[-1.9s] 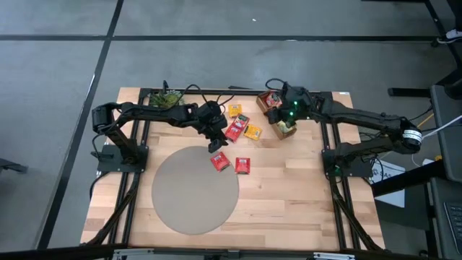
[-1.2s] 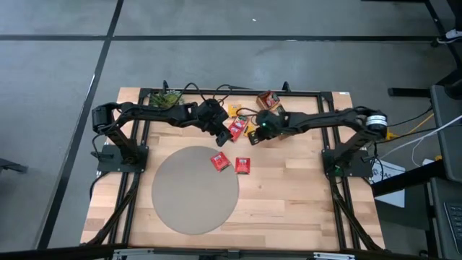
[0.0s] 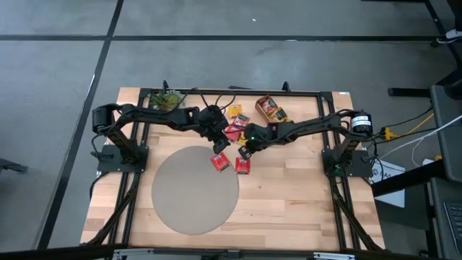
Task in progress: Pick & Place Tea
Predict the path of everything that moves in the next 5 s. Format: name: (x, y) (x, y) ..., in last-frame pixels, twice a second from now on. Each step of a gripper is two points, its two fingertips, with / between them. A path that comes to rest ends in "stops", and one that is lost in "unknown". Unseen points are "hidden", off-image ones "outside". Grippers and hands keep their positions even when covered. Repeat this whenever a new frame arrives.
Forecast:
yellow tea packet: (245, 140) (245, 141) (245, 141) (244, 141) (244, 142) (241, 146) (238, 150) (235, 153) stops
robot's left gripper: (228, 140)/(230, 144) (229, 140)/(230, 145) (225, 144)/(227, 149) (208, 151)/(209, 157) (207, 148)/(207, 153) (212, 147)/(213, 152) (226, 146)/(227, 150) (227, 148)/(228, 152) (222, 149)/(224, 154) (224, 156)/(226, 158) (225, 152)/(227, 153)
robot's right gripper: (246, 149)/(246, 149) (250, 140)/(250, 140) (247, 149)/(247, 149) (244, 147)/(244, 147) (249, 143)/(249, 143) (240, 154)/(240, 154) (243, 152)/(243, 152) (244, 153)/(245, 152) (244, 157)/(244, 157) stops

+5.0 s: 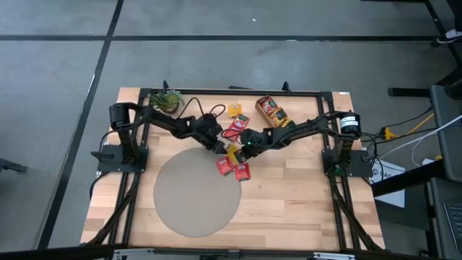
yellow tea packet: (233, 154) (234, 152) (233, 152) (234, 152) (234, 151) (232, 150) (223, 145) (219, 147) (223, 146) (224, 147) (231, 164)
robot's left gripper: (225, 152)/(227, 153) (223, 145)/(226, 146) (224, 150)/(227, 151) (224, 147)/(226, 148) (225, 149)/(227, 150) (227, 149)/(227, 149) (219, 145)/(219, 145) (214, 147)/(214, 147) (217, 146)/(217, 146) (217, 148)/(217, 149) (219, 146)/(216, 153)
robot's right gripper: (244, 157)/(244, 157) (244, 157)/(244, 157) (244, 157)/(244, 157) (244, 157)/(244, 157) (241, 156)/(241, 156) (240, 157)/(240, 157) (234, 153)/(235, 152) (227, 149)/(230, 146) (224, 149)/(226, 146) (226, 152)/(226, 151) (234, 165)/(234, 165)

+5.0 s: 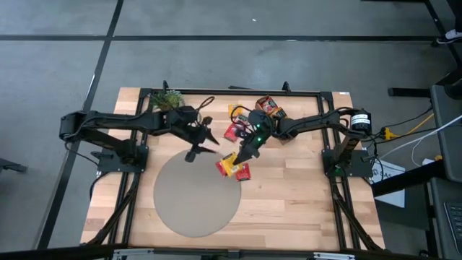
yellow tea packet: (231, 164) (236, 166) (235, 161) (232, 154) (230, 150) (225, 149) (217, 151) (213, 155) (220, 156) (224, 155) (230, 147)
robot's left gripper: (219, 146)/(216, 153) (226, 141)/(224, 147) (227, 144)/(224, 149) (227, 147)/(224, 152) (226, 149)/(226, 149) (222, 148)/(222, 148) (212, 150)/(211, 150) (211, 156)/(211, 156) (218, 154)/(218, 154) (218, 153)/(218, 153) (228, 137)/(229, 139)
robot's right gripper: (234, 165)/(234, 165) (238, 165)/(238, 165) (237, 161)/(237, 161) (232, 152)/(232, 152) (231, 152)/(231, 152) (232, 151)/(231, 152) (232, 154)/(232, 151) (222, 150)/(223, 145) (223, 154)/(223, 150) (227, 157)/(227, 156) (236, 149)/(236, 148)

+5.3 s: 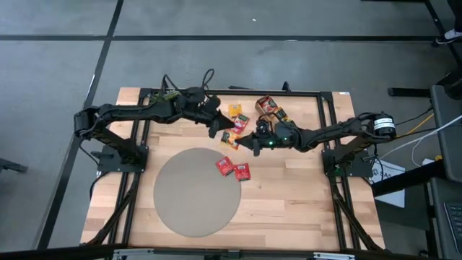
yellow tea packet: (231, 140) (232, 131) (233, 125) (233, 122) (232, 123) (227, 141) (229, 146) (233, 148) (235, 148) (235, 148) hidden
robot's left gripper: (234, 124)/(235, 126) (227, 117)/(228, 119) (224, 126)/(224, 127) (227, 123)/(227, 124) (226, 124)/(226, 124) (221, 142)/(221, 142) (225, 145)/(225, 145) (226, 145)/(226, 145) (230, 146)/(230, 146) (230, 144)/(230, 144) (225, 147)/(225, 149)
robot's right gripper: (235, 141)/(235, 141) (236, 133)/(236, 132) (236, 127)/(236, 127) (236, 124)/(236, 123) (235, 132)/(235, 131) (236, 144)/(236, 143) (235, 143)/(236, 142) (235, 140)/(235, 138) (235, 140)/(235, 139) (235, 140)/(235, 140) (240, 151)/(240, 151)

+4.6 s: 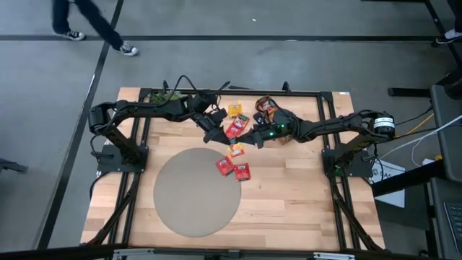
robot's left gripper: (230, 144)/(230, 144) (223, 148)/(223, 150) (223, 144)/(224, 147) (225, 139)/(225, 142) (225, 124)/(225, 127) stops
robot's right gripper: (236, 141)/(236, 141) (243, 152)/(243, 152) (275, 119)/(275, 119) (279, 114)/(279, 114) (280, 111)/(280, 111) (280, 108)/(280, 108) (279, 108)/(280, 108) (277, 110)/(280, 110) stops

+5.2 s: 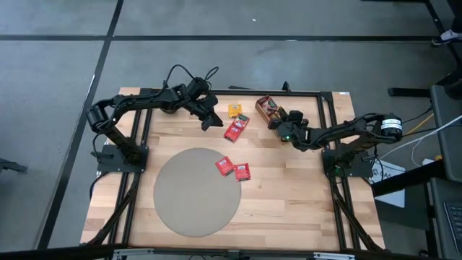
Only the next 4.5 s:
robot's left gripper: (222, 123)/(223, 126) (222, 123)/(223, 126) (222, 123)/(223, 126) (222, 123)/(223, 126) (221, 118)/(223, 121) (224, 115)/(225, 118) (217, 117)/(218, 120) (214, 118)/(215, 122) (208, 121)/(209, 125) (208, 122)/(209, 125)
robot's right gripper: (281, 113)/(281, 113) (282, 111)/(282, 111) (280, 109)/(281, 109) (278, 109)/(281, 109) (258, 108)/(261, 107) (233, 107)/(233, 107) (234, 113)/(234, 113) (238, 109)/(238, 109) (238, 111)/(238, 111) (234, 110)/(234, 110)

